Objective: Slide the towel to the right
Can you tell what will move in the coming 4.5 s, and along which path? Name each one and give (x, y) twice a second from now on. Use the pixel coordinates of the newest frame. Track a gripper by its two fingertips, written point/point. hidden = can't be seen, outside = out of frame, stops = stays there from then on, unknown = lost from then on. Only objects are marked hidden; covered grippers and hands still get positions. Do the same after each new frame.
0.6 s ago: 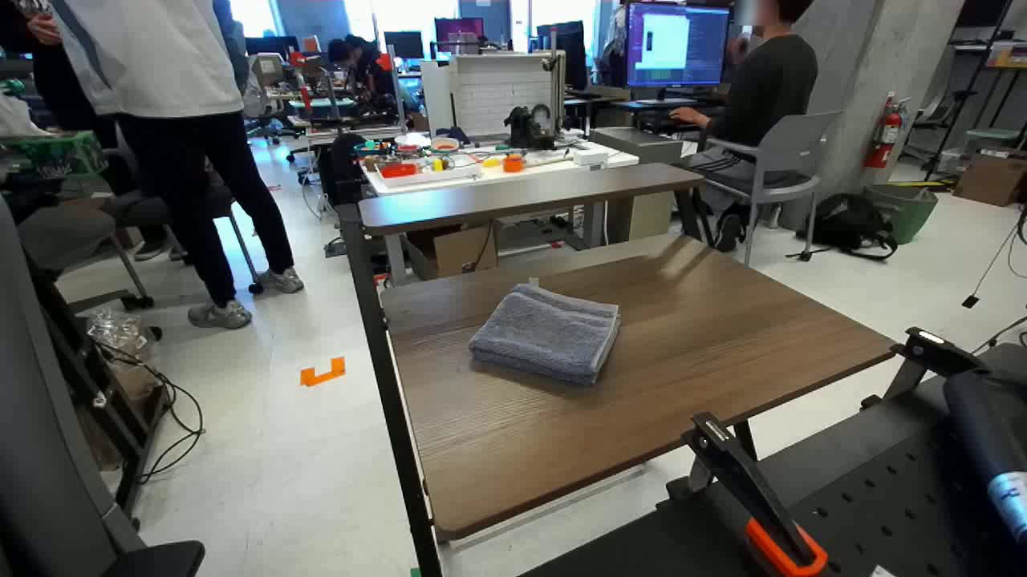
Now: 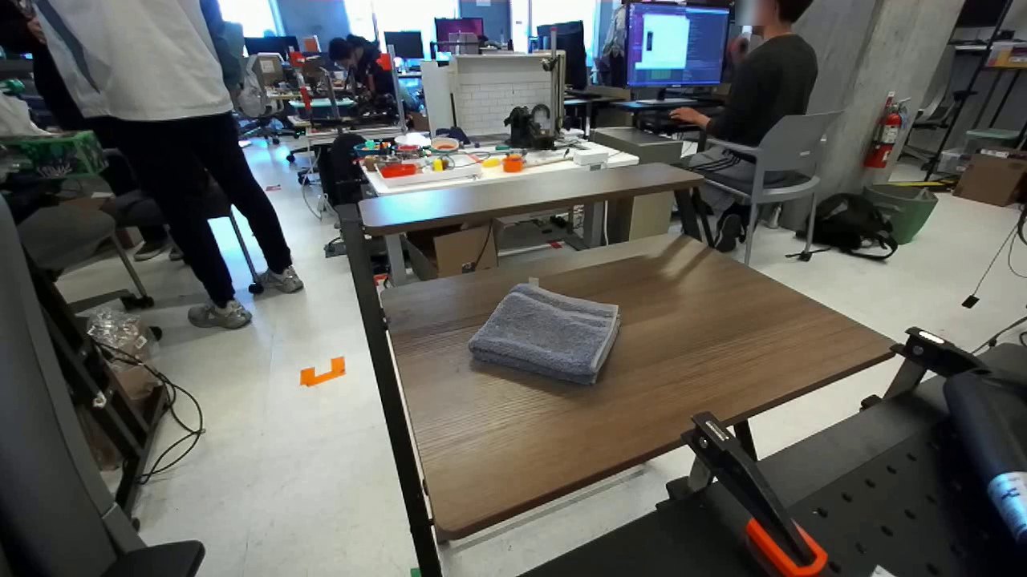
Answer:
folded gray towel: (546, 333) (546, 333) (546, 333) (546, 333) (546, 333) (546, 333) (546, 333) (556, 328) (604, 309) (655, 291)
gripper: outside outside (662, 172)/(573, 182) (630, 251)/(560, 266) (633, 259)/(568, 279) (591, 266)/(529, 277) (574, 316)/(514, 325) (576, 328)/(519, 337) (626, 312)/(571, 312) (688, 290)/(637, 279)

